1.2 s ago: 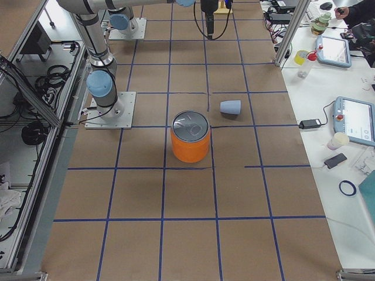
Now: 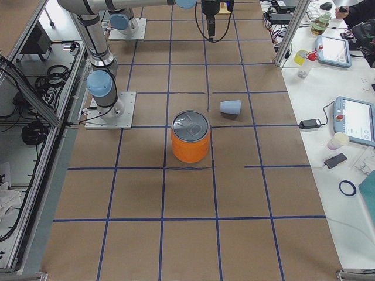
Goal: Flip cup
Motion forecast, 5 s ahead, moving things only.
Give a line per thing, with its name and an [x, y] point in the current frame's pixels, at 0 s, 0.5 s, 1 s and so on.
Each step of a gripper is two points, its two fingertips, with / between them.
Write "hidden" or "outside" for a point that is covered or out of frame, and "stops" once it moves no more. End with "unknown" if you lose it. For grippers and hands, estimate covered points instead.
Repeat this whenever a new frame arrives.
light blue cup: [231, 107] [231, 107] [231, 107] [231, 107] [231, 107] [227, 89] [223, 68] [218, 48] [214, 49] [212, 52] [211, 53]
robot's right gripper: [210, 31]/[211, 42] [221, 45]/[221, 57] [236, 80]/[237, 92] [232, 96]/[232, 108] [230, 103]/[229, 113] [232, 98]/[232, 108] [227, 70]/[231, 79] [214, 48]/[221, 55] [208, 48]/[219, 50] [207, 55]/[218, 53] [204, 57]/[214, 55]

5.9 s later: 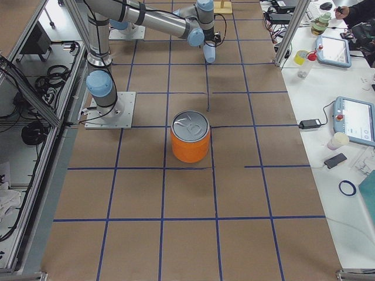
light blue cup: [209, 53] [209, 53] [209, 53] [209, 53] [209, 53] [209, 53] [209, 53] [209, 53] [210, 53] [212, 51] [218, 41]
robot's left gripper: outside outside [206, 12]/[208, 14] [209, 30]/[211, 31] [209, 40]/[212, 40] [208, 44]/[212, 44] [208, 47]/[212, 46] [208, 49]/[212, 47] [212, 49]/[213, 48] [213, 47]/[214, 47] [220, 37]/[220, 37]
robot's right gripper: [201, 48]/[215, 47] [197, 42]/[213, 46] [193, 39]/[204, 49] [198, 29]/[201, 41] [207, 26]/[207, 39] stops

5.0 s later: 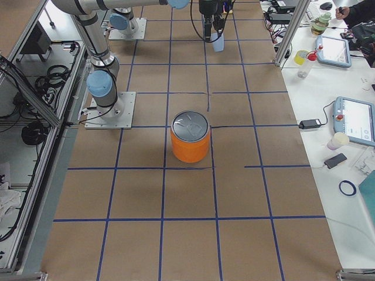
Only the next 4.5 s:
light blue cup: [217, 42] [222, 29] [226, 25] [230, 22] stops
robot's left gripper: [220, 38]/[220, 38] [224, 28]/[224, 28] [228, 21]/[228, 22] [228, 23]/[228, 23] [227, 23]/[227, 23] [228, 13]/[226, 19] outside/[215, 2] outside outside outside

